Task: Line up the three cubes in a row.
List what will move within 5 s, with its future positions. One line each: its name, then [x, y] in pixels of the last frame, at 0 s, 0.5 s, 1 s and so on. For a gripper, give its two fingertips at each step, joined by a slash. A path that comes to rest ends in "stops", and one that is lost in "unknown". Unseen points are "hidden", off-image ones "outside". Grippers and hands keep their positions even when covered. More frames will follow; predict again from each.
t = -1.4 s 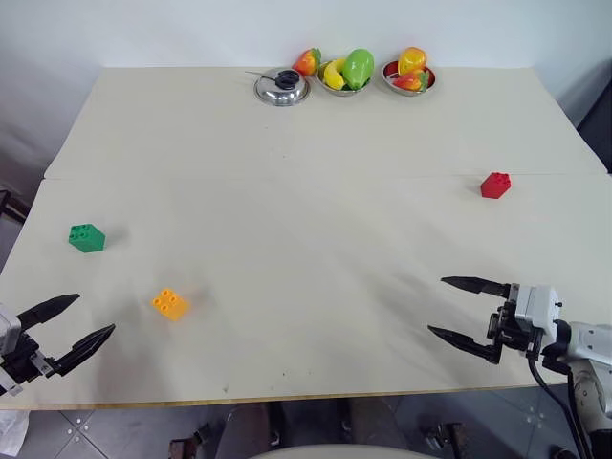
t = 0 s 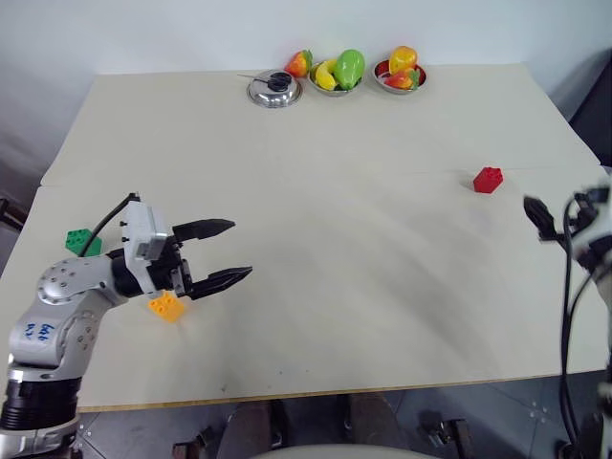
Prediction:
red cube block: [488, 180] [491, 179] [488, 178] [405, 195] [406, 247] [413, 249] [414, 251] [424, 254] [424, 255] [422, 255] [435, 259]
green cube block: [83, 243] [81, 243] [79, 244] [80, 244] [85, 240] [86, 239] [87, 238] [101, 230] [97, 232] [94, 234] [181, 202]
orange cube block: [166, 306] [166, 308] [164, 308] [165, 309] [170, 306] [171, 304] [170, 304] [181, 299] [179, 302] [177, 303] [191, 294]
left gripper: [235, 224]/[252, 268] [252, 224]/[271, 267] [249, 221]/[268, 264] [239, 223]/[258, 266] [235, 229]/[255, 272] [213, 226]/[236, 268] [109, 236]/[140, 262] [8, 296]/[23, 291] [49, 245]/[86, 242] [79, 232]/[116, 229] [172, 193]/[189, 210]
right gripper: [577, 194]/[525, 197] [531, 174]/[491, 178] [505, 171]/[482, 178] [413, 184]/[407, 201] [408, 234]/[410, 255] [414, 230]/[417, 261] [407, 216]/[409, 266] [380, 226]/[380, 283] [387, 230]/[385, 286] [388, 240]/[386, 296] [430, 231]/[424, 286]

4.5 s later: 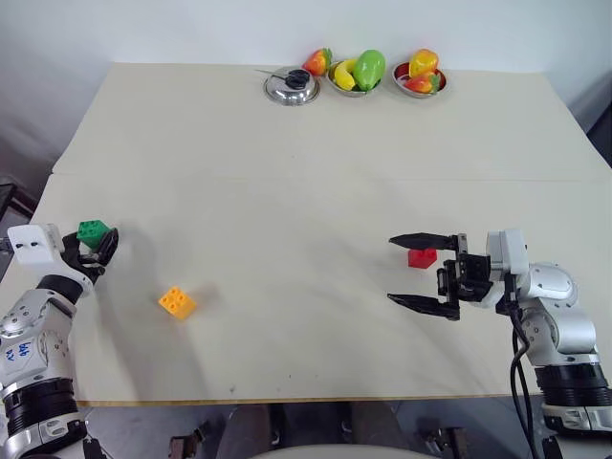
red cube block: [422, 255] [435, 259] [433, 258] [435, 259] [435, 259] [434, 259] [433, 259] [432, 258] [431, 258] [437, 259] [440, 260]
green cube block: [94, 234] [181, 202] [350, 246] [362, 253] [369, 253] [368, 253] [366, 253] [365, 252] [364, 252] [369, 253] [372, 253]
orange cube block: [177, 303] [191, 294] [190, 296] [190, 293] [191, 293] [190, 294] [189, 295] [188, 297] [187, 304] [251, 245] [303, 244]
left gripper: [79, 232]/[116, 229] [172, 193]/[189, 210] [348, 231]/[350, 255] [362, 240]/[363, 261] [323, 249]/[329, 270] [209, 266]/[228, 290] [95, 283]/[127, 311] [131, 293]/[158, 325] [187, 291]/[202, 311] [267, 236]/[271, 257] [315, 239]/[317, 259]
right gripper: [388, 240]/[386, 296] [430, 231]/[424, 286] [476, 251]/[461, 300] [498, 276]/[478, 322] [488, 278]/[469, 324] [441, 267]/[433, 319] [395, 257]/[396, 315] [405, 250]/[405, 307] [426, 272]/[422, 327] [465, 269]/[451, 319] [477, 273]/[457, 322]

